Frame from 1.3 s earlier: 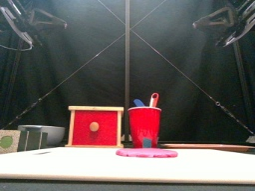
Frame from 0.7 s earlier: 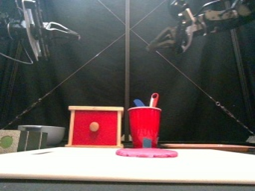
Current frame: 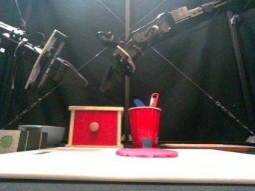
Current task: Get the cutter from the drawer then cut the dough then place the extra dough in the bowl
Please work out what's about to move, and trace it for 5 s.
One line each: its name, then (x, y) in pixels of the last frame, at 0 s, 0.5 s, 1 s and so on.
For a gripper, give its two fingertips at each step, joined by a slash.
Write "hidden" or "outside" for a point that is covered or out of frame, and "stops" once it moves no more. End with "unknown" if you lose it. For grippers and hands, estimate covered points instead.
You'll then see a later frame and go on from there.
left gripper: (87, 83)/(86, 86) (92, 99)/(90, 101) (94, 108)/(92, 110) (98, 108)/(87, 123) (100, 118)/(88, 132) (100, 121)/(90, 132) (100, 124)/(92, 133) stops
right gripper: (100, 90)/(102, 91) (96, 106)/(99, 107) stops

